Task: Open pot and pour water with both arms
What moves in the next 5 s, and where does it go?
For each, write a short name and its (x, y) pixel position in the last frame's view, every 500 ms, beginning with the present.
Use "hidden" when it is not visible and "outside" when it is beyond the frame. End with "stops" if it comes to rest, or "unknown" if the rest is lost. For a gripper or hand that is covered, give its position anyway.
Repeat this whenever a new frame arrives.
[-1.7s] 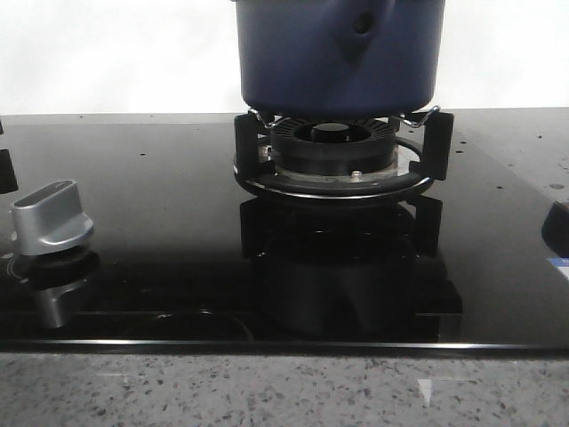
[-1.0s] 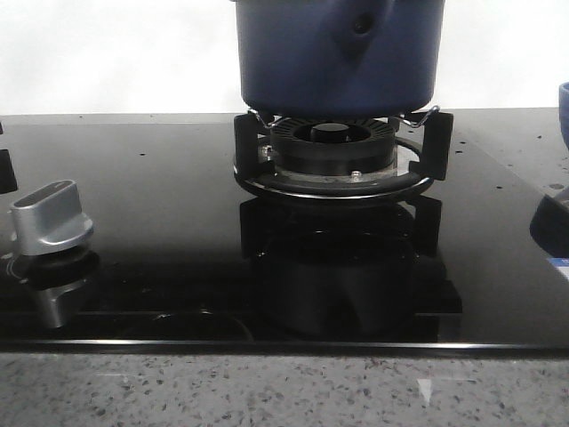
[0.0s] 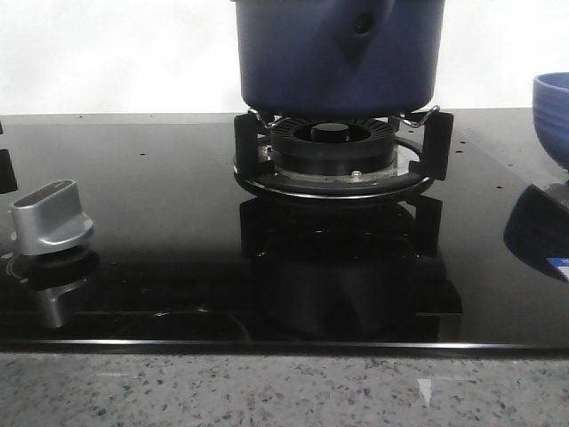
light blue bowl: (553, 117) (547, 16) hidden hidden hidden hidden hidden hidden hidden hidden hidden

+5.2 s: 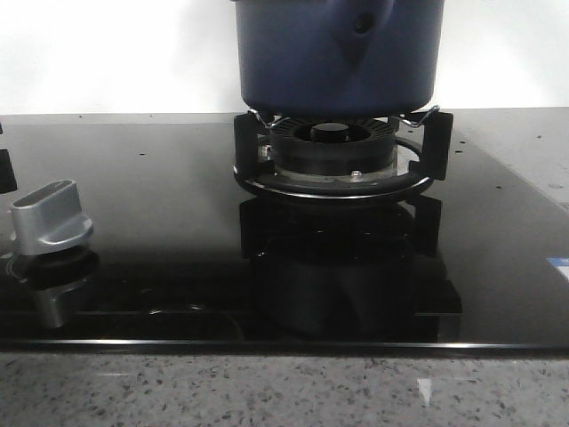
light blue bowl: hidden hidden hidden hidden hidden hidden (565, 25) (567, 66) hidden hidden hidden

